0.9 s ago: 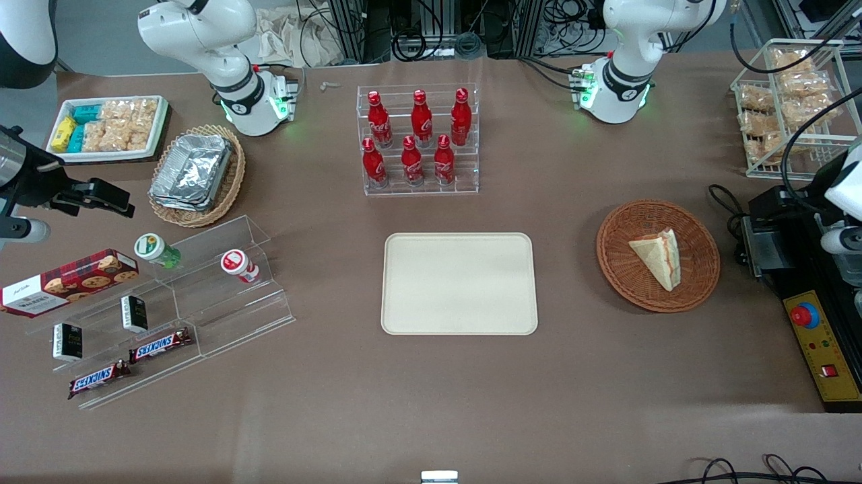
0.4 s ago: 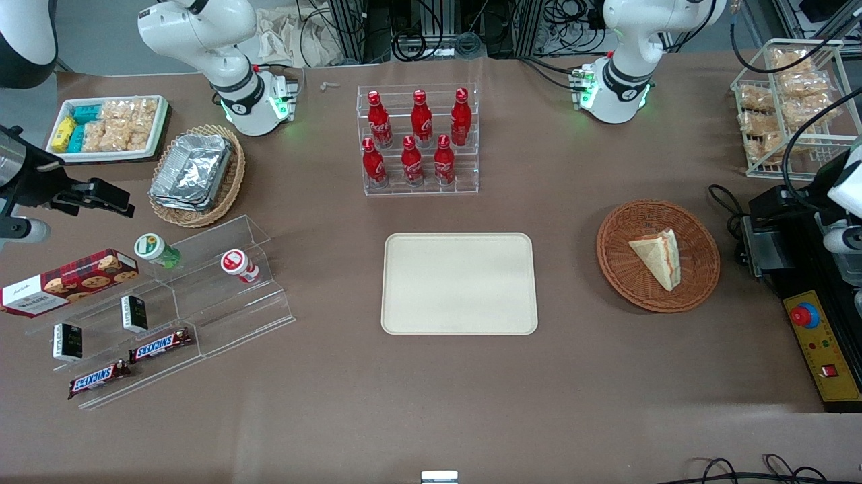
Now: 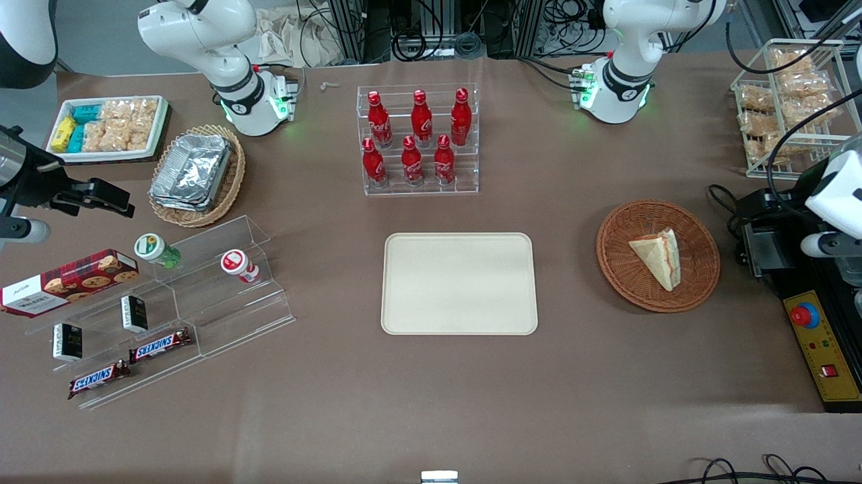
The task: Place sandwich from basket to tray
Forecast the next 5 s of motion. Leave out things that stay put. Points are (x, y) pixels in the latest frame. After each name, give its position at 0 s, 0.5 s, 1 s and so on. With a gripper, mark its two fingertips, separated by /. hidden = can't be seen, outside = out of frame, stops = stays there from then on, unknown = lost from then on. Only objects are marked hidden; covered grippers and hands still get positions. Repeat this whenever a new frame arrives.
triangular sandwich: (659, 257) (659, 257) (659, 257) (659, 257) (659, 257) (659, 257) (659, 257) (663, 256) (696, 251) (668, 254) (594, 255)
gripper: (740, 220)/(798, 217) (716, 216)/(768, 212) (686, 225)/(730, 219) (670, 230)/(710, 224) (661, 238)/(698, 230) (651, 248)/(685, 238) (650, 252)/(669, 244) (662, 249)/(667, 246) (707, 237)/(714, 234) (669, 238)/(676, 236) (579, 240)/(586, 240)

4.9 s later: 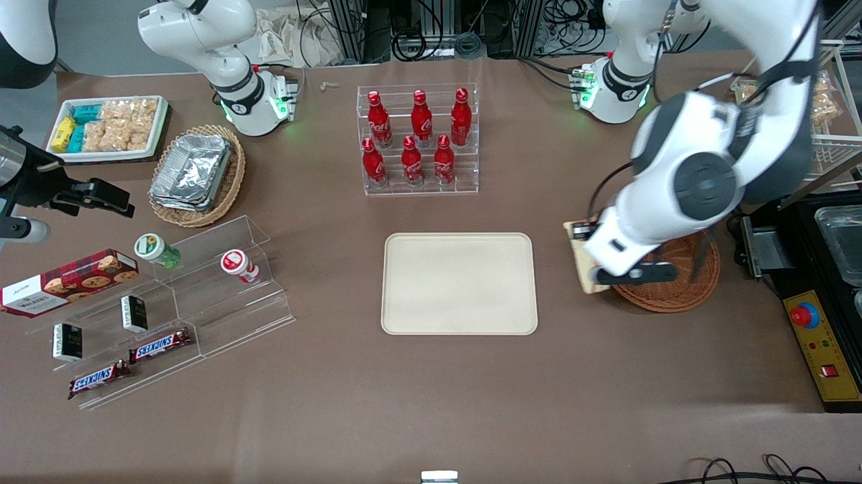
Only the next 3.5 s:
triangular sandwich: (594, 255) hidden hidden hidden (513, 289) stops
gripper: (590, 238)/(598, 238) (533, 257)/(540, 257) (518, 270)/(527, 271) (509, 277)/(527, 278) (513, 281)/(553, 283) (595, 269)/(643, 265) (692, 261)/(744, 253) (723, 252)/(777, 246)

